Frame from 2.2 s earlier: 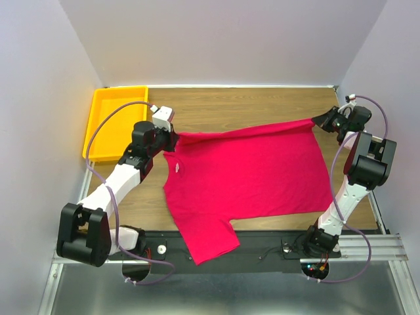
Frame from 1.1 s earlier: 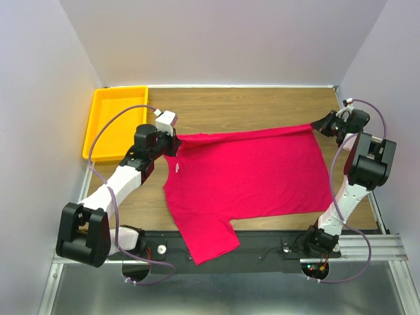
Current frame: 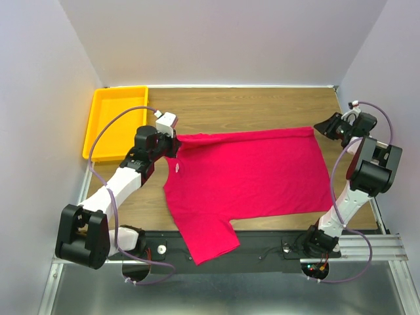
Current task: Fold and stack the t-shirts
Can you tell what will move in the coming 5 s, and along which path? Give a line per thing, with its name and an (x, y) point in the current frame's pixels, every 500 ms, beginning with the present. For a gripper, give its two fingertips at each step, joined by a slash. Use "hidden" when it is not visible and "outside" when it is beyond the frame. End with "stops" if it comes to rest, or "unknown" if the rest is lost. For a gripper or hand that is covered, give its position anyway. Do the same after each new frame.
robot's right gripper: (315, 125)/(318, 126) (315, 119)/(316, 120) (309, 130)/(310, 131) (313, 135)/(316, 135) (312, 135)/(317, 138) (311, 137)/(314, 140) (312, 139)/(312, 139) (315, 137)/(315, 137) (316, 133)/(316, 133) (314, 137)/(314, 137) (314, 138)/(314, 138)

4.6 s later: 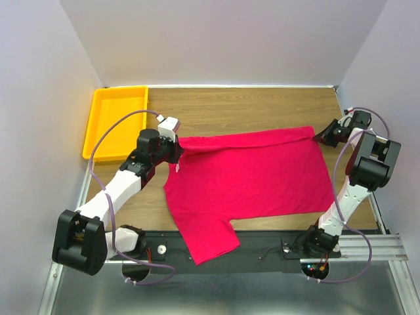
robot's left gripper: (183, 150)/(183, 150) (183, 150)/(183, 150) (180, 149)/(180, 149) (179, 149)/(179, 149) (181, 151)/(181, 151) (182, 154)/(182, 154) (182, 159)/(188, 161) (179, 141)/(194, 146) (194, 150)/(204, 151) (202, 155)/(206, 155) (203, 153)/(203, 153)
robot's right gripper: (314, 138)/(314, 138) (314, 138)/(314, 138) (314, 139)/(314, 139) (315, 139)/(315, 139) (315, 139)/(315, 139) (315, 139)/(315, 139) (314, 138)/(316, 140) (315, 131)/(323, 137) (314, 136)/(324, 140) (313, 141)/(323, 144) (314, 140)/(325, 144)

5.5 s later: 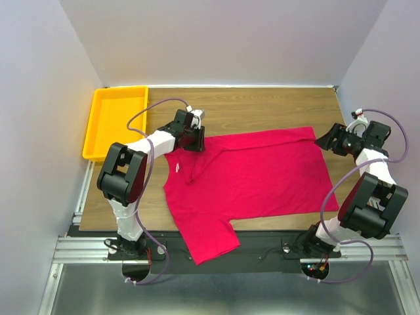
robot's left gripper: (199, 149)/(205, 150) (198, 152)/(204, 153) (204, 154)/(204, 154) (215, 162)/(216, 163) (216, 159)/(223, 163) (208, 162)/(208, 162) (218, 170)/(218, 170) (220, 171)/(220, 171) (222, 167)/(222, 167) (222, 170)/(222, 170) (193, 152)/(205, 155)
robot's right gripper: (316, 141)/(326, 144) (315, 143)/(325, 146) (316, 143)/(326, 147) (317, 143)/(327, 147) (318, 143)/(328, 147) (318, 143)/(328, 147) (319, 143)/(328, 147) (320, 143)/(329, 147) (320, 143)/(329, 147) (320, 143)/(330, 147) (320, 153)/(331, 150)

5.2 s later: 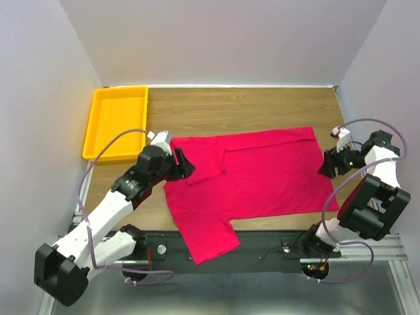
robot's left gripper: (182, 169)/(195, 168) (178, 204)/(188, 197) (171, 217)/(182, 209) (172, 218)/(182, 211) (176, 214)/(178, 213) (174, 211)/(187, 203) (167, 162)/(181, 155) (170, 137)/(182, 132) (172, 145)/(182, 141) (175, 140)/(179, 139) (177, 137)/(177, 137)
robot's right gripper: (319, 172)/(329, 165) (320, 194)/(330, 186) (320, 197)/(331, 190) (320, 196)/(331, 190) (319, 196)/(330, 190) (322, 154)/(334, 153) (316, 126)/(326, 129) (305, 126)/(314, 129) (306, 127)/(314, 129) (307, 127)/(313, 129) (309, 128)/(309, 128)

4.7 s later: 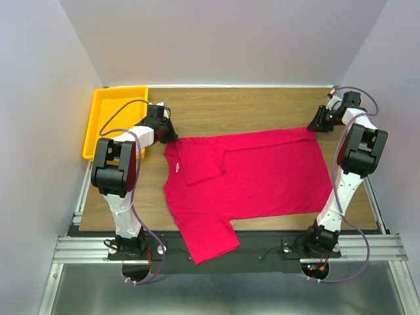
red t-shirt: (244, 183) (244, 175) (244, 159) (244, 156) stops
robot's left gripper: (177, 139)/(178, 139) (177, 134)/(177, 134) (179, 114)/(179, 114) (172, 108)/(181, 105) (157, 134)/(170, 129) (169, 199)/(178, 189) (187, 223)/(196, 216) (193, 231)/(201, 226) (194, 217)/(202, 213) (189, 221)/(198, 216) (195, 224)/(200, 221)
robot's right gripper: (308, 129)/(311, 130) (310, 124)/(310, 124) (312, 114)/(312, 114) (313, 109)/(322, 113) (317, 140)/(337, 131) (309, 181)/(324, 170) stops

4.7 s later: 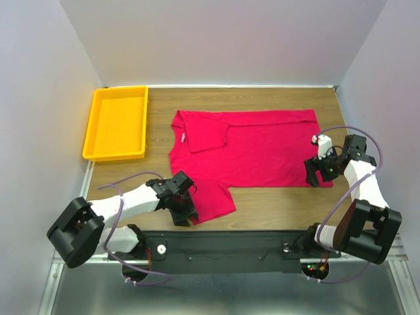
robot's left gripper: (189, 224)/(198, 220) (197, 222)/(198, 222) (193, 215)/(193, 215) (198, 213)/(198, 213) (201, 214)/(201, 214) (199, 216)/(199, 216) (199, 217)/(199, 217) (199, 216)/(199, 216) (201, 200)/(201, 200) (196, 181)/(196, 181) (200, 176)/(200, 176)
robot's right gripper: (307, 181)/(323, 172) (307, 181)/(323, 172) (314, 184)/(331, 179) (325, 175)/(341, 175) (326, 176)/(339, 178) (327, 181)/(333, 182) (328, 182)/(333, 182) (329, 183)/(329, 183) (332, 166)/(332, 166) (329, 159)/(329, 159) (325, 168)/(325, 168)

